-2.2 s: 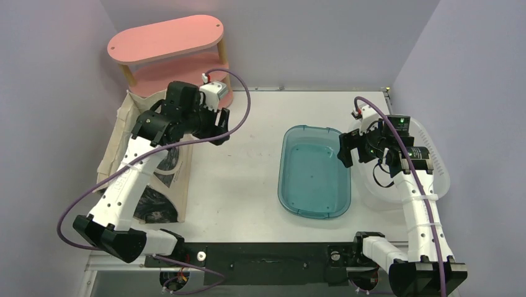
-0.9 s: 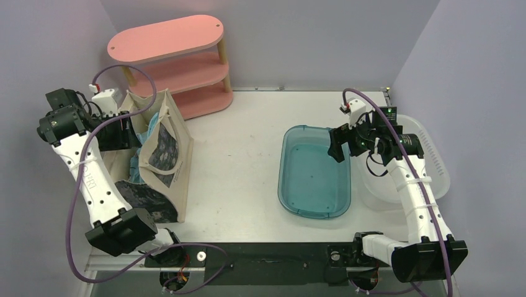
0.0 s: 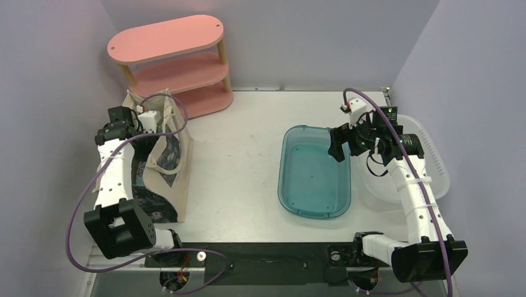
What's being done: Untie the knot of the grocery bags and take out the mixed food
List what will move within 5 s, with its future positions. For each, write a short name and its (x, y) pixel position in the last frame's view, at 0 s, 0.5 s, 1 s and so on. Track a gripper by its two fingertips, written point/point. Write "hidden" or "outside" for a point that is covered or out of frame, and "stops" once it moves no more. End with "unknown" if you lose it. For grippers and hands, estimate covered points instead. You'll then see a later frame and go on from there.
light blue plastic grocery bag: (143, 153) (134, 119) (168, 84) (217, 121) (241, 176) stops
small orange pumpkin: hidden (145, 136) (183, 117) (223, 149) (238, 199) (238, 200) (238, 200) (238, 200) (240, 201) stops
robot's left gripper: (159, 160)/(161, 160) (122, 104)/(125, 105) (136, 44)/(138, 44) (240, 106)/(241, 107) (243, 158)/(249, 160) (210, 134)/(217, 140) (209, 149)/(216, 161) (231, 154)/(234, 169) (227, 163)/(227, 165) (209, 166)/(210, 167) (213, 165)/(213, 167)
robot's right gripper: (328, 152)/(350, 140) (328, 152)/(350, 140) (327, 151)/(349, 140) (327, 151)/(348, 139) (310, 158)/(328, 142) (261, 171)/(273, 145) (247, 167)/(249, 164) (251, 166)/(251, 164) (267, 164)/(268, 162) (287, 167)/(288, 165) (277, 171)/(288, 149)

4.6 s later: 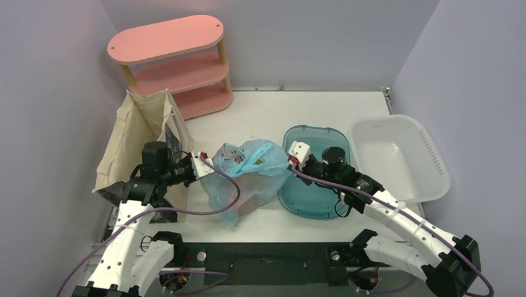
robot's left gripper: (209, 166)/(210, 167) (214, 165)/(215, 167) (215, 167)/(216, 169) (203, 165)/(203, 167) (213, 148)/(217, 162) (232, 151)/(236, 165) (219, 194)/(219, 196) (198, 220)/(197, 222) (207, 187)/(207, 202) (224, 153)/(231, 166) (240, 147)/(248, 159)
robot's right gripper: (288, 167)/(289, 165) (270, 170)/(280, 146) (264, 161)/(266, 153) (281, 141)/(282, 139) (269, 143)/(270, 142) (266, 134)/(266, 134) (272, 127)/(273, 127) (284, 126)/(285, 126) (284, 127)/(299, 124) (279, 133)/(291, 119) (281, 153)/(294, 141)

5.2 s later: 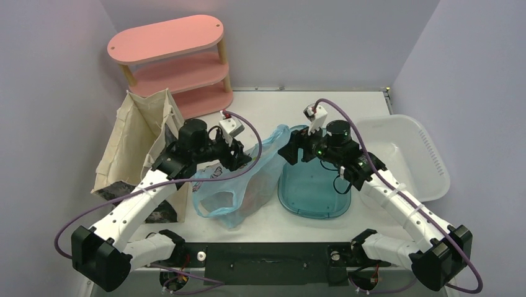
light blue plastic grocery bag: (238, 180) (236, 180) (231, 175) (236, 173) (240, 172) (239, 173) (235, 177) (238, 175) (238, 174) (238, 164) (240, 147)
green lime: hidden hidden (252, 165) (251, 165) (251, 165) (252, 165) (251, 165) (252, 164) (253, 164) (251, 157) (247, 147)
robot's left gripper: (244, 147)/(252, 158) (256, 149)/(258, 151) (221, 120)/(222, 120) (214, 136)/(218, 135) (205, 119)/(213, 128) (237, 174)/(239, 188) (231, 201)/(231, 205) (218, 149)/(220, 157) (239, 176)/(239, 188) (232, 163)/(232, 165) (222, 196)/(221, 198)
robot's right gripper: (279, 151)/(294, 143) (274, 150)/(279, 150) (276, 166)/(276, 165) (287, 167)/(288, 162) (276, 143)/(284, 130) (245, 146)/(254, 131) (255, 149)/(257, 145) (268, 128)/(269, 128) (262, 142)/(263, 141) (269, 136)/(270, 136) (268, 143)/(269, 143)

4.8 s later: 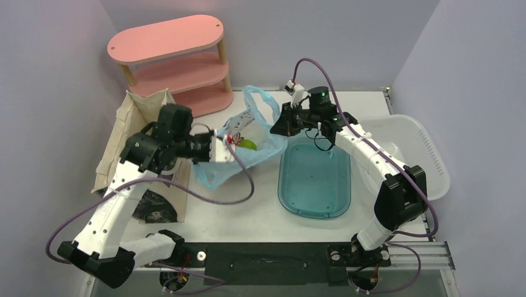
light blue plastic grocery bag: (242, 143) (238, 157) (235, 171) (232, 180) (232, 182) (235, 188) (234, 193) (228, 196) stops
small orange pumpkin: hidden hidden hidden (215, 179) (215, 179) (219, 188) (220, 190) (213, 195) stops
round orange fruit: hidden hidden hidden (229, 163) (228, 163) (228, 171) (226, 175) hidden hidden hidden hidden
green lime: (247, 146) (246, 149) (244, 152) (243, 154) hidden (239, 165) hidden hidden hidden hidden hidden
robot's left gripper: (225, 149)/(225, 151) (210, 219)/(208, 222) (226, 183)/(225, 198) (202, 161)/(214, 169) (207, 160)/(211, 161) (218, 165)/(219, 166) (215, 169)/(216, 170) (195, 177)/(197, 179) (194, 186)/(195, 187) (196, 182)/(197, 183) (198, 178)/(199, 180)
robot's right gripper: (270, 132)/(271, 131) (269, 165)/(270, 165) (267, 152)/(275, 140) (265, 163)/(268, 154) (238, 186)/(239, 181) (257, 203)/(255, 191) (230, 190)/(229, 182) (224, 195)/(222, 188) (216, 196)/(213, 187) (214, 199)/(210, 188) (215, 213)/(206, 195)

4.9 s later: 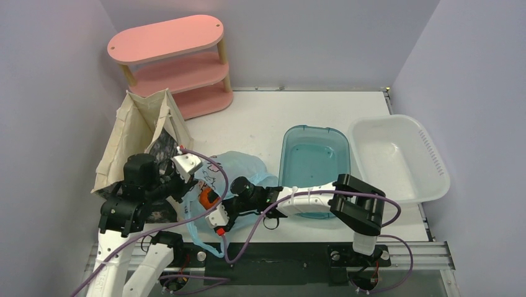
small orange pumpkin: (210, 197) (210, 195) (211, 191) (218, 193) (225, 194) (242, 165) (332, 122) (386, 136) (381, 149) (378, 157) (378, 157)
robot's left gripper: (197, 179)/(199, 180) (199, 176)/(201, 177) (200, 175)/(201, 176) (202, 168)/(203, 169) (204, 163)/(205, 164) (206, 159)/(207, 160) stops
robot's right gripper: (217, 212)/(208, 195) (211, 206)/(206, 198) (218, 199)/(215, 192) (221, 199)/(218, 190) (230, 204)/(228, 194) (244, 174)/(244, 163) (331, 111)/(338, 105) (383, 136)/(391, 134) (374, 150)/(396, 144) (341, 129)/(362, 113) (273, 189)/(273, 176)

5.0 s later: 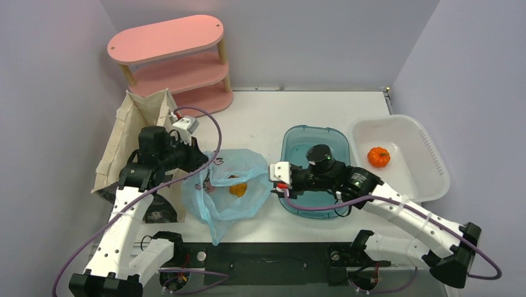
light blue plastic grocery bag: (227, 188) (226, 187) (225, 183) (221, 180) (218, 179) (219, 181) (221, 182) (226, 182) (225, 180) (221, 179) (219, 179)
round orange fruit: (215, 182) (217, 179) (218, 173) hidden hidden (209, 176) (212, 176) (216, 174) (216, 173) (220, 178) (229, 181)
green lime: hidden hidden hidden hidden hidden hidden (233, 165) hidden hidden (242, 171) (242, 174)
golden-brown fried food piece: (238, 186) hidden hidden hidden hidden (235, 177) (236, 174) (237, 176) (237, 181) (238, 187) (237, 190)
robot's left gripper: (207, 157)/(208, 158) (206, 154)/(207, 154) (209, 155)/(210, 155) (211, 153)/(213, 154) (209, 154)/(210, 155) (209, 158)/(210, 159) (210, 156)/(211, 157) (215, 155)/(216, 156) (217, 152)/(218, 153) (195, 132)/(202, 139) (216, 174)/(218, 185)
robot's right gripper: (271, 190)/(271, 177) (231, 197)/(231, 192) (229, 187)/(231, 168) (218, 184)/(222, 161) (213, 185)/(216, 166) (229, 181)/(229, 178) (234, 182)/(237, 164) (240, 162)/(248, 137) (239, 157)/(240, 155) (238, 166)/(239, 164) (240, 165)/(241, 164)

